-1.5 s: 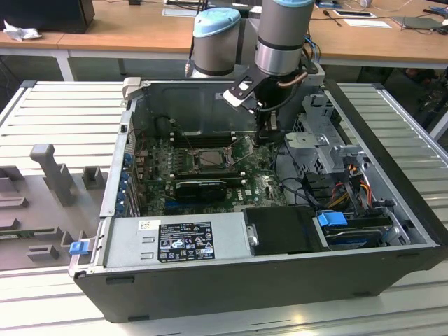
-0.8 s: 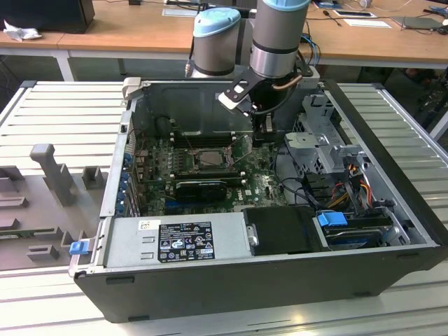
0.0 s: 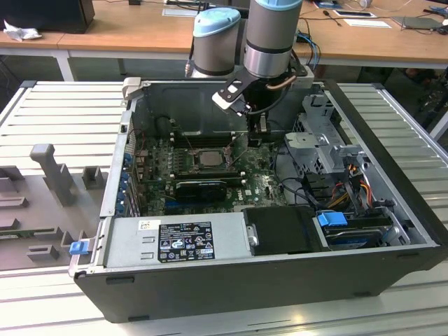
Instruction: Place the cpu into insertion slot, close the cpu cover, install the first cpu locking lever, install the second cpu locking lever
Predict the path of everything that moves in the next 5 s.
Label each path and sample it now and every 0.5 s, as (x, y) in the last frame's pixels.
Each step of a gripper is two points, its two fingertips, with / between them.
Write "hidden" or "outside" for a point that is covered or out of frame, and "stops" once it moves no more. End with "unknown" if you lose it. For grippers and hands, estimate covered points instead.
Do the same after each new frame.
metal cpu cover: (237, 148) (233, 147) (230, 147) (229, 146) (229, 146) (228, 146) (228, 146) (228, 146) (226, 147) (222, 150) (219, 152)
gripper: (252, 146)/(252, 146) (247, 146)/(247, 146) (242, 146)/(242, 146) (241, 146)/(241, 146) (240, 146)/(239, 146) (239, 146)/(239, 146) (238, 146)/(238, 146) stops

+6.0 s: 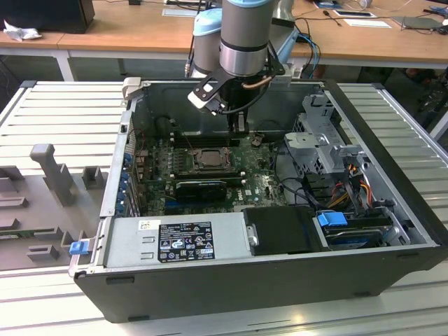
gripper: (233, 146)/(233, 146) (232, 146)/(232, 146) (231, 147)/(231, 146) (226, 151)/(226, 150) (223, 154)/(223, 154) (217, 155)/(217, 155) (212, 155)/(212, 155) (209, 155)/(209, 155) (209, 154)/(209, 154) (209, 149)/(209, 148) (209, 142)/(209, 142)

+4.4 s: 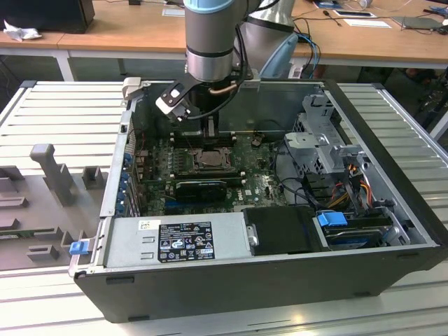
gripper: (209, 150)/(209, 150) (209, 143)/(209, 143) stops

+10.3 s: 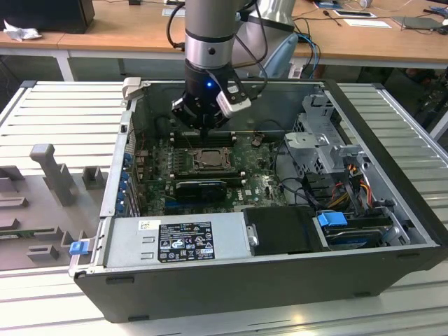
cpu locking lever: (187, 139) (187, 139) (187, 139) (187, 139) (187, 139) (187, 139) (193, 140) (199, 141) (205, 142) stops
gripper: (203, 143)/(202, 143) (196, 139)/(196, 139) (184, 140)/(183, 140) (178, 139)/(177, 139) (176, 135)/(176, 135) (177, 133)/(176, 133) (185, 132)/(184, 132) (197, 132)/(196, 132) (207, 132)/(206, 132) stops

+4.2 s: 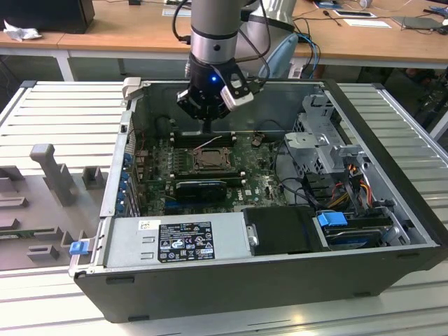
gripper: (207, 132)/(207, 132) (208, 132)/(208, 132) (208, 136)/(208, 136) (210, 138)/(210, 138) (211, 139)/(211, 139) (212, 138)/(212, 138) (213, 140)/(213, 140) (214, 141)/(214, 141) (216, 142)/(215, 142) (217, 144)/(216, 144) (217, 146)/(216, 146)

